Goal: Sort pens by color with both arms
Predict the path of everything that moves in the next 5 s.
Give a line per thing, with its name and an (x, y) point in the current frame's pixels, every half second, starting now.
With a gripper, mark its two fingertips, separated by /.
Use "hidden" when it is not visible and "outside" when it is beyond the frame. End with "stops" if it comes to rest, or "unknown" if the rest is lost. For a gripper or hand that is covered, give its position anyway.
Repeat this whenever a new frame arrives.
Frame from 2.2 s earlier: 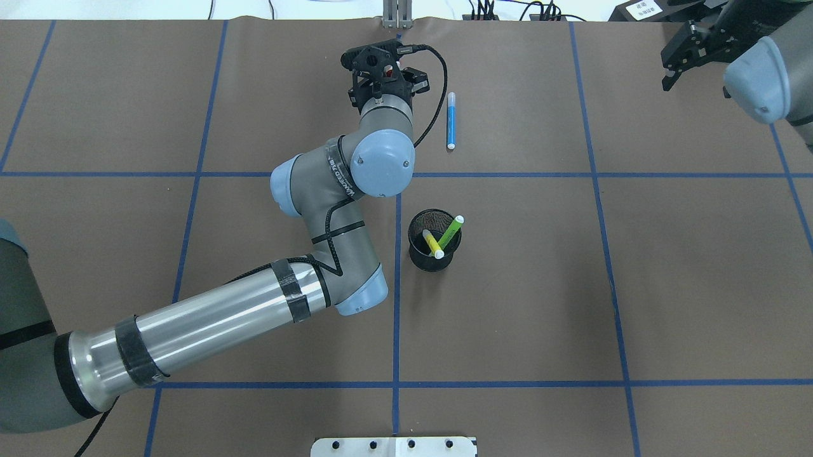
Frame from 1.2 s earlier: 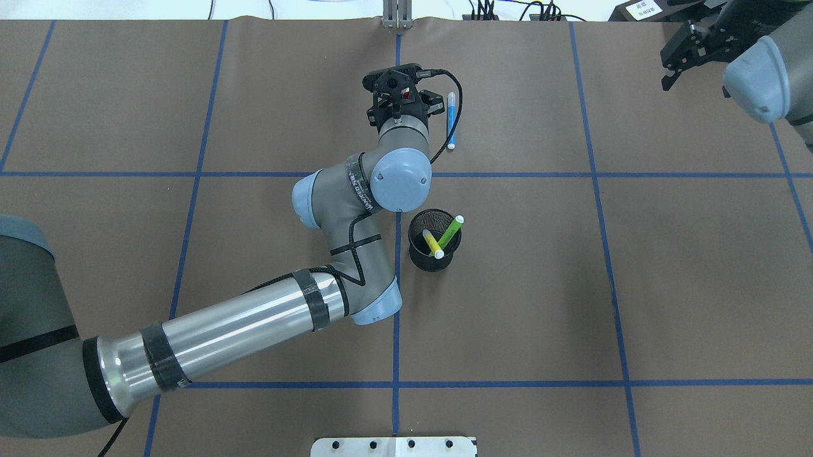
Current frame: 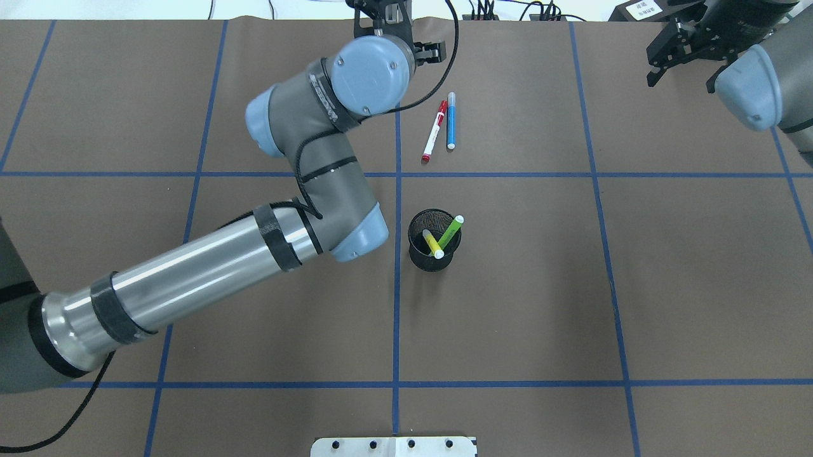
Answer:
robot's left gripper: (376, 57)/(426, 51) (330, 32)/(382, 22) (266, 18)/(317, 7) (204, 43)/(251, 30) (173, 69)/(219, 56) stops
robot's right gripper: (650, 84)/(706, 90) (641, 92)/(693, 103) (614, 103)/(665, 117) (544, 129)/(597, 150) (490, 141)/(541, 166) (458, 176)/(508, 197) (445, 196)/(495, 214) (435, 207)/(483, 224) (439, 213)/(477, 226) (442, 220)/(474, 230) (442, 225)/(467, 233)

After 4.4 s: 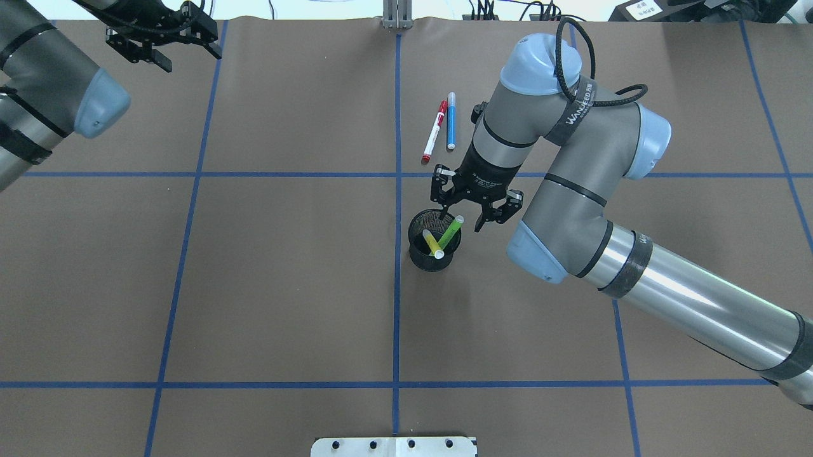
green marker: (448, 235) (449, 233) (449, 230) (448, 218) (442, 171) (436, 124) (431, 86) hidden hidden hidden hidden
robot's right gripper: (442, 219)/(475, 229) (440, 224)/(470, 233) (449, 228)/(458, 231) (449, 212)/(459, 216) (451, 161)/(461, 165) (448, 105)/(458, 108) (428, 76)/(438, 79) (418, 81)/(428, 82) (410, 91)/(420, 93) (403, 102)/(413, 103) (407, 101)/(416, 101)

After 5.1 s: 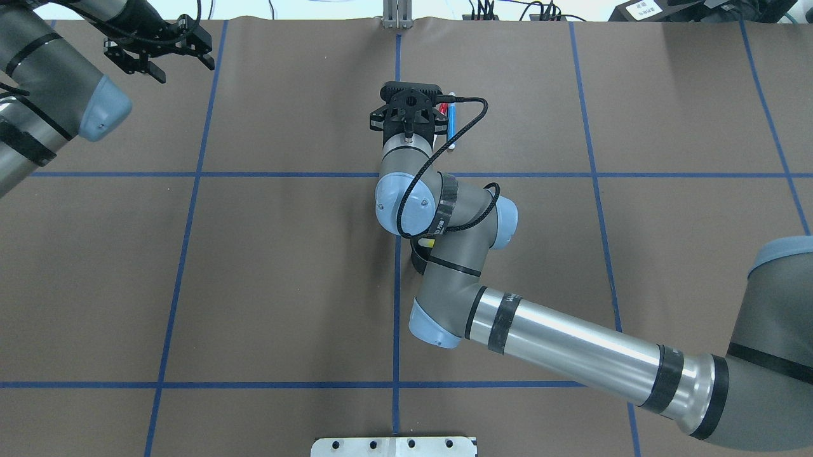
robot's left gripper: (167, 79)/(212, 67) (167, 80)/(212, 68) (167, 79)/(212, 67) (185, 62)/(232, 49) (229, 52)/(280, 35) (297, 101)/(346, 74) (362, 165)/(408, 137) (393, 216)/(440, 191) (419, 251)/(464, 227) (428, 253)/(468, 232) (442, 251)/(476, 234)
robot's right gripper: (406, 101)/(415, 101) (402, 100)/(413, 101) (376, 95)/(419, 98) (372, 56)/(422, 64) (449, 27)/(496, 40) (533, 3)/(580, 23) (557, 0)/(604, 20) (557, 2)/(605, 21) (560, 6)/(607, 23) stops

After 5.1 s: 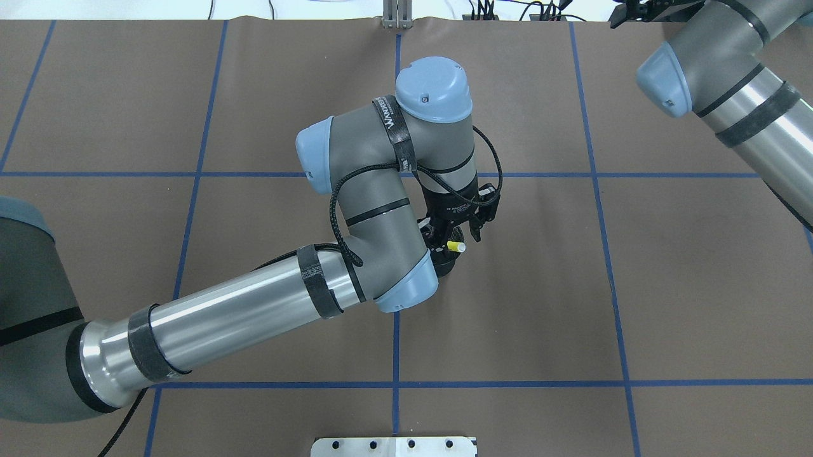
yellow marker: (442, 245) (442, 245) (442, 245) (442, 245) (442, 244) (442, 241) (442, 238) (439, 232) (432, 219) (426, 205) (387, 164)
robot's left gripper: (445, 252)/(476, 236) (451, 253)/(473, 242) (454, 255)/(473, 246) (453, 256)/(472, 246) (454, 255)/(469, 247) (456, 254)/(466, 249) (457, 253)/(466, 248) (456, 257)/(465, 252) (451, 259)/(462, 254) (436, 231)/(446, 225) (389, 167)/(399, 163)

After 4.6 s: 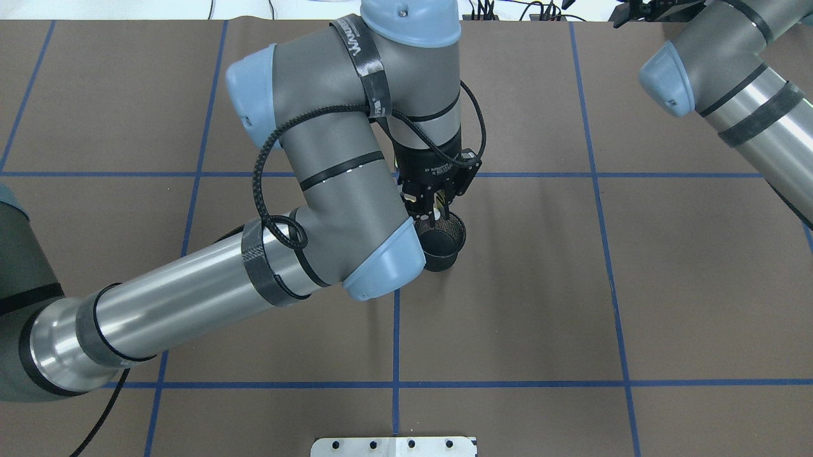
yellow marker: (426, 203) (381, 159) (352, 129) hidden hidden hidden hidden hidden (368, 124) stops
robot's left gripper: (431, 222)/(442, 216) (382, 161)/(392, 158) (352, 139)/(362, 136) (355, 137)/(363, 136) (353, 131)/(361, 131) (356, 132)/(365, 132) (361, 140)/(371, 141) (347, 133)/(387, 132) (290, 88)/(335, 86) (143, 40)/(193, 44) outside/(28, 53)
robot's right gripper: (565, 6)/(613, 22) (563, 4)/(611, 20) (561, 4)/(608, 21) (559, 5)/(607, 22) (559, 6)/(606, 22) (558, 6)/(606, 22) (558, 6)/(606, 23) (557, 4)/(605, 21) outside/(619, 11) outside (745, 10)/(797, 20)

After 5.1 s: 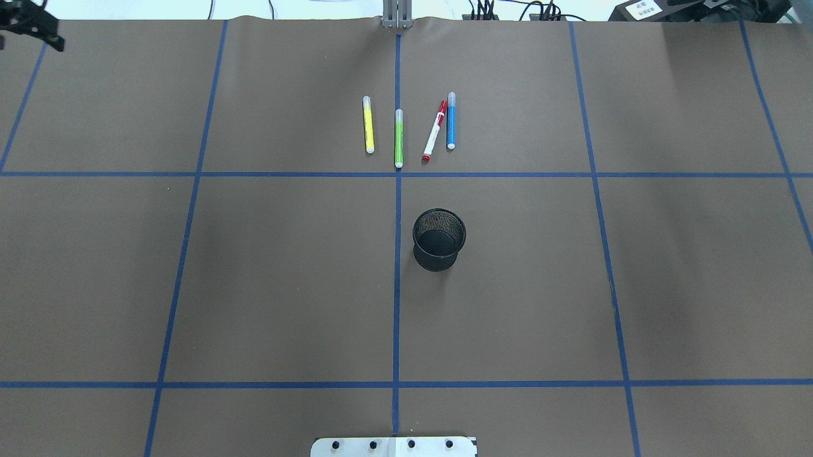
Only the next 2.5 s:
robot's right gripper: (768, 19)/outside outside outside outside outside outside

